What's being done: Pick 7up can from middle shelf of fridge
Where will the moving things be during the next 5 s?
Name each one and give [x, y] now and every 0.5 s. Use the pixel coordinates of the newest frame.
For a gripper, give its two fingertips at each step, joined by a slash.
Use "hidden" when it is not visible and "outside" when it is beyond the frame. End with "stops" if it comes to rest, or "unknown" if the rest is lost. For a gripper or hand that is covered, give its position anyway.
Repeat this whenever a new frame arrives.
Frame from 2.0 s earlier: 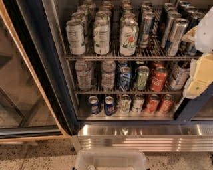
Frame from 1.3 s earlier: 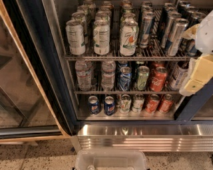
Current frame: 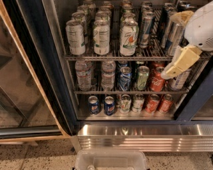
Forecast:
robot gripper with yellow fingers: [163, 76]/[171, 18] [151, 74]/[162, 16] [138, 72]/[153, 13] [124, 71]/[143, 14] [108, 73]/[133, 18] [95, 73]/[124, 20] [88, 72]/[116, 18] [83, 79]/[118, 32] [87, 95]/[126, 60] [84, 93]/[125, 60] [84, 91]/[126, 59]

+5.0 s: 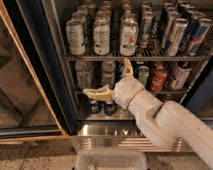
robot gripper with yellow fingers: [84, 91]/[126, 59] [81, 79]/[129, 52] [79, 68]/[130, 44] [78, 62]/[129, 40] [76, 61]/[125, 39] [73, 57]/[120, 35] [72, 48]/[113, 30] [75, 45]/[114, 27] [78, 44]/[117, 27] [78, 43]/[117, 26] [78, 42]/[113, 27]

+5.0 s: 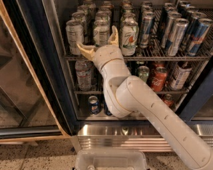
robot gripper with yellow fingers: [78, 42]/[113, 27] [78, 43]/[113, 28] [80, 44]/[114, 29] [83, 43]/[116, 30] [85, 41]/[117, 30] [86, 40]/[116, 28] [84, 38]/[113, 25] [85, 38]/[112, 26] [87, 37]/[112, 27] stops

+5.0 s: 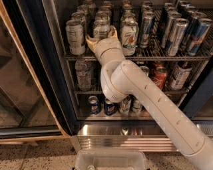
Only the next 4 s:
white 7up can: [102, 37] [101, 37] [101, 37] [102, 37] [105, 37] [108, 37] [111, 37] [115, 37] [121, 37]
robot gripper with yellow fingers: [87, 35]/[112, 26] [89, 34]/[111, 27] [90, 34]/[110, 27] [91, 34]/[111, 27] [94, 35]/[115, 28] [95, 35]/[118, 27] [98, 35]/[122, 28] [101, 34]/[128, 28] [105, 32]/[134, 29]

